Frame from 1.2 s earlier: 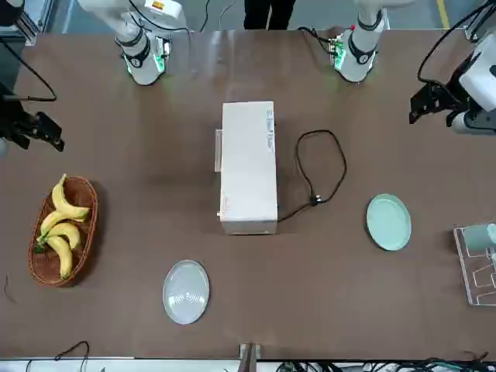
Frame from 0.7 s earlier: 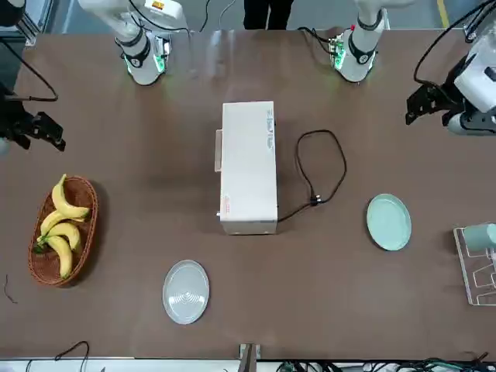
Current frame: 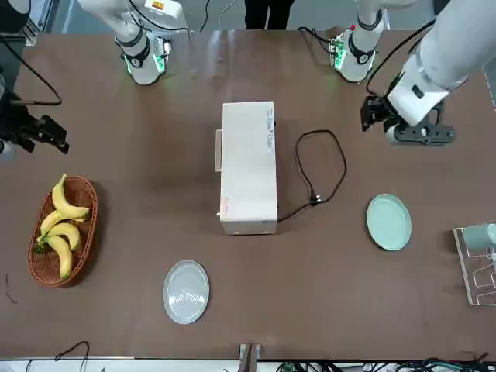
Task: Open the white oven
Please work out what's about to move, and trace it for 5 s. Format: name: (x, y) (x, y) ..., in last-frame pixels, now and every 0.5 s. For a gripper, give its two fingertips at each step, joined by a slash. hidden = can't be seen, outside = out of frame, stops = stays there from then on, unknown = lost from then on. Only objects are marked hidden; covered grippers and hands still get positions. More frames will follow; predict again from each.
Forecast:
left gripper: (66, 153)/(68, 146) (76, 166)/(78, 158) (108, 179)/(110, 172) (161, 169)/(163, 162) (199, 161)/(200, 155) (210, 164)/(211, 157) (216, 162)/(217, 157) (217, 162)/(217, 157) (218, 161)/(218, 157) (216, 162)/(216, 158) (213, 163)/(213, 159)
right gripper: (363, 131)/(362, 123) (318, 136)/(316, 128) (280, 141)/(278, 134) (264, 144)/(262, 138) (258, 148)/(255, 142) (257, 154)/(254, 149) stops

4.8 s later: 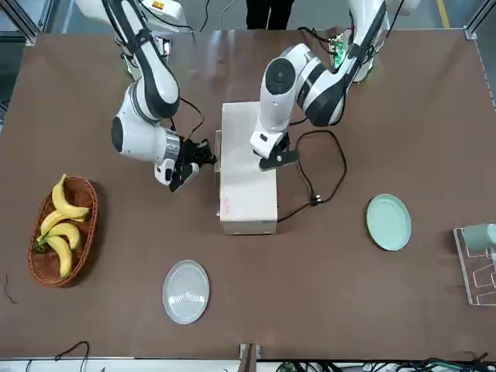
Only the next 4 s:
white oven door: (219, 160) (217, 157) (207, 167) (206, 174) stops
left gripper: (215, 163)/(215, 158) (208, 164)/(208, 160) (191, 174)/(191, 170) (165, 186)/(165, 181) (125, 197)/(125, 191) (92, 199)/(94, 192) (68, 171)/(71, 164) (44, 143)/(48, 136) (49, 153)/(53, 146)
right gripper: (258, 155)/(255, 150) (258, 155)/(255, 150) (258, 155)/(255, 150) (258, 155)/(255, 150) (266, 155)/(263, 149) (307, 158)/(305, 150) (362, 148)/(360, 140) (416, 137)/(415, 129) (418, 126)/(416, 118)

